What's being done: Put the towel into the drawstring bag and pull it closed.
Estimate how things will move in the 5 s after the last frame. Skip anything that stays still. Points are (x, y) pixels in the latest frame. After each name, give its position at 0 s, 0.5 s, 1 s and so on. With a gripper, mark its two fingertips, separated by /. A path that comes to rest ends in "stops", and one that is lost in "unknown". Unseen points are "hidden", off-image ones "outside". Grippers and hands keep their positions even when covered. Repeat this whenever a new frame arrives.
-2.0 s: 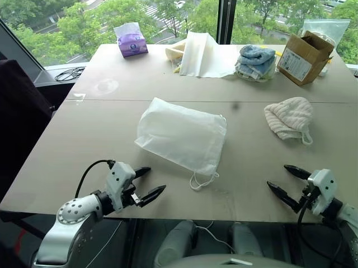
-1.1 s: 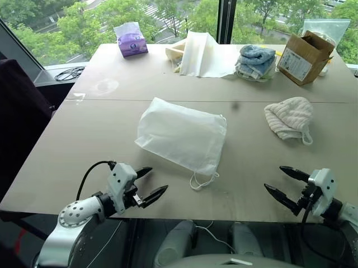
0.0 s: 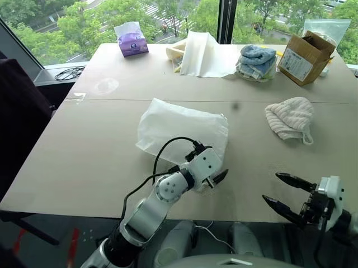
white drawstring bag: (183, 138) (169, 108) (168, 107) (167, 104) (167, 93) (175, 98) (173, 99) (175, 97) (178, 91) (181, 86) (180, 88)
cream ribbed towel: (290, 119) (290, 119) (290, 119) (290, 119) (290, 119) (285, 117) (285, 117) (284, 116) (282, 115) (280, 113) (276, 112)
left gripper: (211, 151)/(228, 169) (163, 125)/(183, 142) (173, 125)/(190, 139) (176, 128)/(178, 128) (166, 108)/(169, 109) (165, 104)/(182, 116) (176, 111)/(189, 123) (172, 107)/(184, 116) (171, 95)/(179, 101) (170, 83)/(173, 86) (168, 83)/(171, 84)
right gripper: (262, 195)/(275, 174) (258, 193)/(270, 172) (252, 185)/(265, 164) (247, 176)/(262, 155) (265, 137)/(286, 126) (258, 140)/(279, 128) (252, 149)/(271, 134) (255, 145)/(274, 132) (261, 129)/(281, 118) (267, 113)/(287, 105) (258, 115)/(280, 103)

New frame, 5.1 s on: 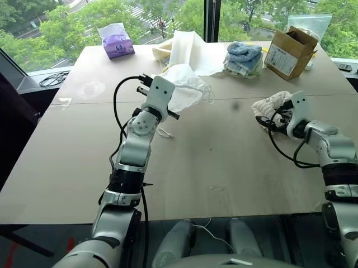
white drawstring bag: (179, 88) (180, 90) (183, 91) (188, 90) (190, 93) (181, 88) (177, 78) (168, 90) (166, 101) (165, 102) (163, 101)
cream ribbed towel: (275, 112) (280, 112) (282, 102) (252, 100) (203, 121) (200, 111) (189, 117) (194, 109) (194, 105) (191, 107) (185, 115)
left gripper: (167, 83)/(170, 85) (167, 84)/(170, 86) (171, 83)/(173, 85) (178, 84)/(181, 85) (184, 89)/(186, 91) (188, 95)/(189, 97) (194, 101)/(195, 103) (197, 111)/(198, 113) (199, 113)/(200, 115) (199, 110)/(200, 112) (200, 105)/(201, 107)
right gripper: (256, 117)/(278, 103) (261, 119)/(277, 107) (273, 103)/(278, 99) (250, 108)/(252, 101) (208, 137)/(206, 125) (198, 123)/(201, 117) (190, 125)/(189, 119) (196, 113)/(199, 107) (196, 113)/(199, 108) (192, 118)/(195, 112) (186, 124)/(189, 116)

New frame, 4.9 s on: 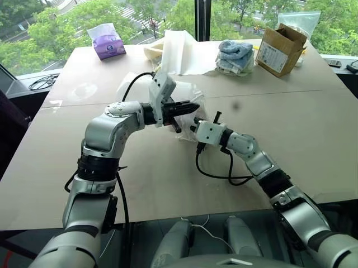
white drawstring bag: (163, 102) (162, 99) (182, 106) (180, 103) (187, 98) (199, 88) (201, 90) (203, 84) (216, 53) (214, 76) (215, 79)
cream ribbed towel: (186, 115) (182, 113) (195, 109) (197, 107) (202, 104) (208, 95) (209, 96) (210, 89) (216, 52) (214, 82) (214, 83)
left gripper: (199, 104)/(200, 106) (201, 107)/(202, 109) (201, 109)/(202, 111) (195, 93)/(196, 95) (196, 83)/(197, 85) (197, 67)/(198, 69) (200, 70)/(201, 72) (198, 62)/(199, 64) (196, 22)/(197, 23) (198, 44)/(199, 46) (200, 41)/(215, 55)
right gripper: (187, 125)/(190, 117) (182, 121)/(185, 114) (189, 118)/(215, 97) (196, 127)/(212, 107) (217, 121)/(234, 107) (220, 114)/(236, 97) (230, 101)/(247, 81) (237, 80)/(244, 71) (270, 19)/(275, 16) (257, 26)/(261, 24) (250, 31)/(253, 29)

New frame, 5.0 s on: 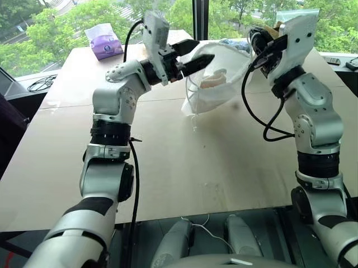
white drawstring bag: (215, 79) (228, 82) (235, 85) (230, 92) (225, 98) (229, 100) (229, 100) (230, 100) (235, 85) (215, 63) (211, 81)
cream ribbed towel: (214, 83) (223, 88) (229, 93) (225, 93) (220, 94) (223, 97) (224, 96) (225, 96) (230, 103) (205, 83) (206, 94)
left gripper: (200, 41)/(215, 55) (187, 67)/(201, 78) (175, 87)/(189, 94) (178, 91)/(192, 100) (181, 94)/(195, 104) (188, 84)/(200, 98) (200, 80)/(210, 99) (206, 87)/(207, 90) (174, 57)/(176, 59) (111, 22)/(114, 23) (90, 36)/(93, 37)
right gripper: (250, 31)/(253, 29) (251, 18)/(254, 16) (244, 7)/(247, 5) (234, 50)/(237, 48) (225, 93)/(227, 90) (228, 101)/(229, 98) (229, 100)/(230, 98) (230, 102)/(232, 99) (279, 64)/(280, 61) (328, 38)/(331, 36) (343, 55)/(346, 53)

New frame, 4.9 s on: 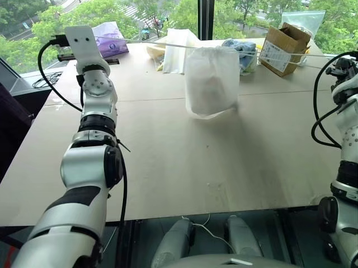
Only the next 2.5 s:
white drawstring bag: (212, 82) (208, 81) (210, 76) (212, 108) (211, 119) (210, 124)
cream ribbed towel: (207, 94) (203, 93) (204, 88) (205, 110) (204, 121) (202, 129)
left gripper: (89, 36)/(92, 37) (91, 37)/(94, 37) (106, 44)/(109, 45) (120, 66)/(123, 67) (130, 94)/(136, 100) (139, 125)/(150, 135)
right gripper: (344, 57)/(347, 55) (337, 45)/(341, 44) (326, 67)/(330, 65) (308, 100)/(310, 98) (291, 122)/(296, 118) (274, 142)/(283, 135)

